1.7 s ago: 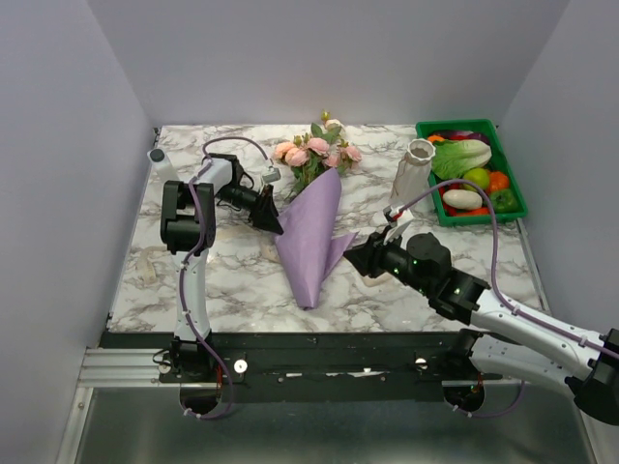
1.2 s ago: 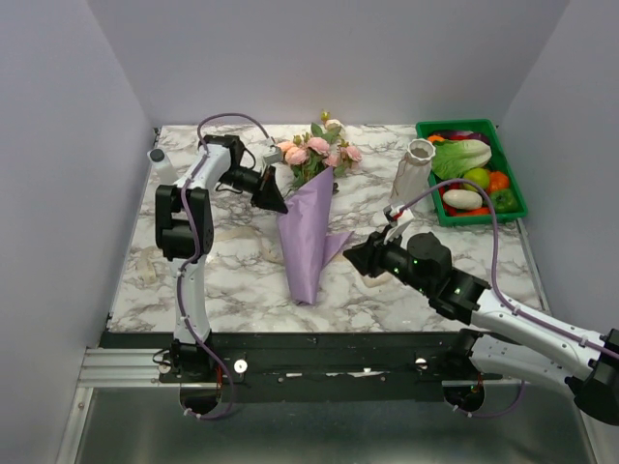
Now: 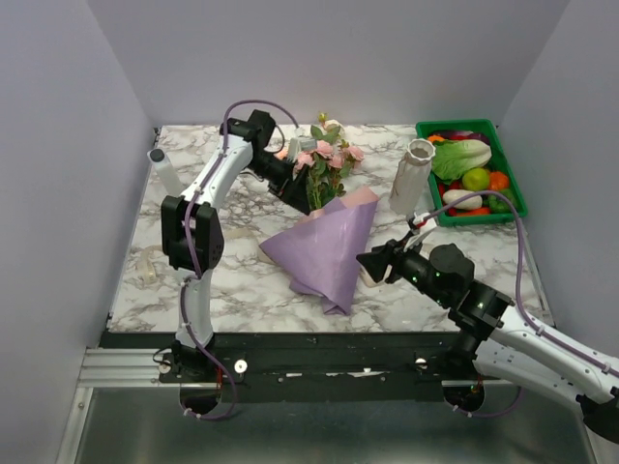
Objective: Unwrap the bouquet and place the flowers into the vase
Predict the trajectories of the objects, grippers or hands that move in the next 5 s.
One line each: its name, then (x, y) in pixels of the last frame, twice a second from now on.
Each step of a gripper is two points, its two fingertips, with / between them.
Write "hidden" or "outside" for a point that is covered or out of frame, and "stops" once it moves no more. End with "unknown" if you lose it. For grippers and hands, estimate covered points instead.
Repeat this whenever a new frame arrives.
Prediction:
purple and pink wrapping paper: (327, 247) (328, 248) (328, 248) (337, 255) (355, 260) (362, 262) (360, 263) (357, 263) (356, 265) (353, 273) (347, 277)
robot's left gripper: (299, 206)/(310, 213) (277, 240)/(283, 248) (315, 249)/(315, 250) (364, 238)/(364, 238) (420, 250)/(426, 254) (348, 206)/(367, 224) (310, 211)/(326, 223) (319, 231)/(319, 231) (324, 246)/(324, 246) (314, 291)/(308, 301) (287, 309)/(269, 325)
robot's right gripper: (358, 254)/(372, 248) (359, 251)/(372, 244) (368, 246)/(378, 241) (389, 237)/(400, 234) (439, 219)/(457, 214) (438, 215)/(459, 209) (403, 228)/(421, 222) (395, 225)/(409, 221) (384, 208)/(399, 205) (373, 181)/(387, 178) (355, 201)/(366, 198)

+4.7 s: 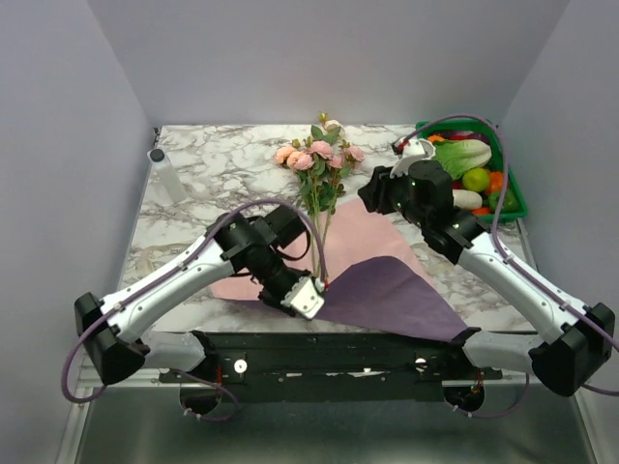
purple and pink wrapping paper: (350, 277) (345, 276) (340, 282) (333, 293) (327, 304) (327, 308) (327, 312) stops
pink flower stem: (334, 186) (334, 186) (334, 186) (334, 186) (334, 186) (333, 184) (332, 183) (338, 171) (363, 121) (405, 62) (467, 41)
cream white flower stem: (325, 166) (325, 166) (325, 166) (325, 166) (325, 166) (323, 166) (322, 166) (313, 167) stops
robot's left gripper: (304, 305)/(294, 317) (291, 299)/(272, 318) (304, 212)/(303, 247) (291, 191)/(309, 215) (275, 214)/(296, 234) (257, 231)/(279, 251) (256, 228)/(278, 249) (255, 231)/(277, 251) (254, 231)/(277, 250) (250, 221)/(276, 239) (249, 219)/(275, 237)
robot's right gripper: (360, 190)/(373, 187) (351, 228)/(361, 225) (334, 274)/(344, 268) (338, 303)/(349, 296) (346, 216)/(360, 214) (324, 219)/(333, 218) (326, 218)/(331, 217) (337, 216)/(337, 216) (353, 173)/(353, 173) (437, 65)/(437, 65) (455, 74)/(455, 74)

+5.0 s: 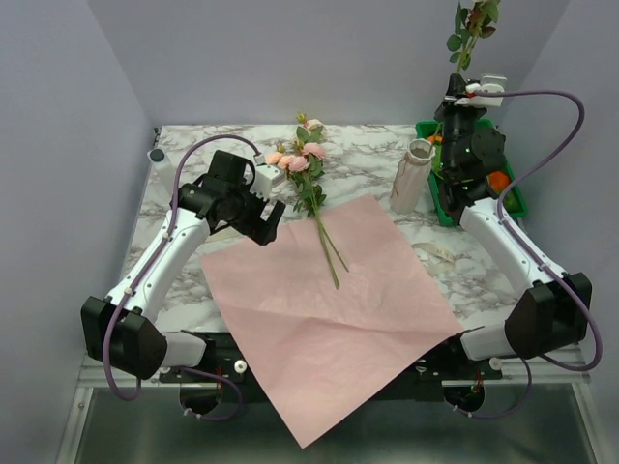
pink flower stem: (468, 41) (462, 43) (469, 68) (454, 122) (435, 137) (443, 140) stops
robot's right gripper: (455, 74)/(455, 74) (448, 79)/(448, 79) (438, 111)/(440, 111) (412, 131)/(432, 129) (401, 181)/(421, 181) (381, 220)/(399, 216) (341, 244)/(352, 239) (309, 204)/(318, 201) (312, 197)/(317, 195) (307, 202)/(314, 200) (312, 202)/(313, 202)

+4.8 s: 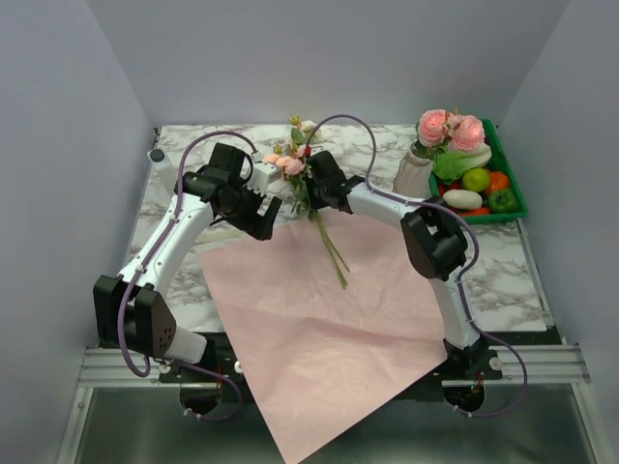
pink flower stem: (443, 143) (443, 143) (443, 143) (443, 142) (444, 136) (447, 127) (452, 120) (462, 128) (469, 135) stops
pink flower stem with bud: (308, 188) (329, 165) (419, 126) (476, 88) (494, 57) (492, 38) (463, 45) (435, 87) (433, 108) (427, 116) (418, 123)
robot's right gripper: (309, 203)/(310, 203) (302, 183)/(303, 182) (344, 149)/(344, 149) (454, 131)/(454, 131) (467, 81)/(467, 81) (472, 55)/(472, 55) (447, 67)/(447, 67) (409, 96)/(431, 91) (410, 107)/(438, 99) (414, 91)/(445, 85) (402, 157)/(420, 156)

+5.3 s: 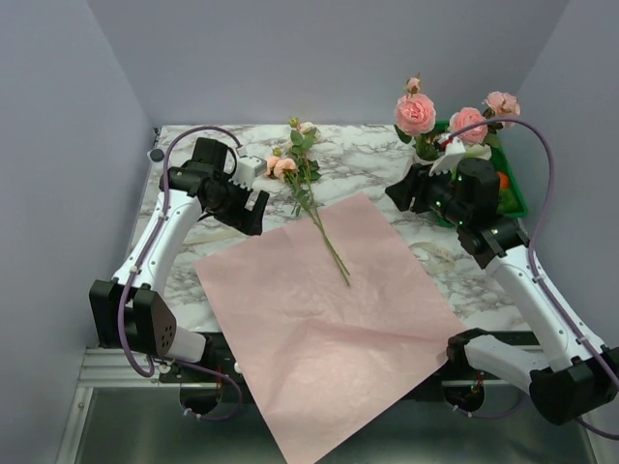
cream white flower stem: (308, 171) (308, 171) (308, 171) (308, 171) (308, 171) (306, 172) (299, 157) (321, 115) (394, 77) (466, 39) (479, 29)
robot's right gripper: (386, 190)/(401, 186) (337, 242)/(352, 237) (308, 196)/(313, 194) (311, 193)/(317, 191) (306, 196)/(315, 193) (312, 202)/(315, 201) (316, 210)/(316, 210) (302, 135)/(302, 135) (401, 85)/(401, 85) (449, 81)/(449, 81) (455, 68)/(455, 68)

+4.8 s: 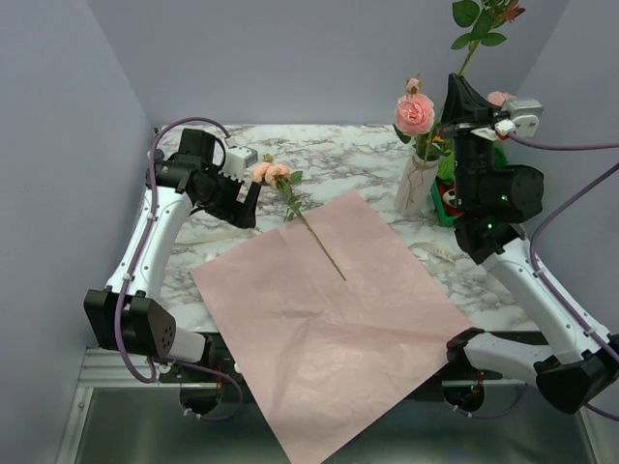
pink flower stem with bud: (417, 125) (417, 125) (417, 124) (415, 123) (413, 124) (410, 123) (409, 122) (406, 120) (406, 117) (412, 116) (416, 115)
cream white flower stem: (480, 31) (478, 27) (488, 31) (475, 45) (458, 82) (447, 123) (436, 126) (427, 109) (437, 97) (419, 108) (400, 114)
robot's right gripper: (455, 72)/(455, 72) (454, 66)/(454, 66) (463, 69)/(463, 69) (451, 86)/(451, 86) (425, 115)/(444, 117) (420, 150)/(453, 158) (412, 197)/(416, 198) (423, 137)/(427, 136) (444, 77)/(446, 77) (448, 110)/(450, 111) (422, 154)/(443, 149)

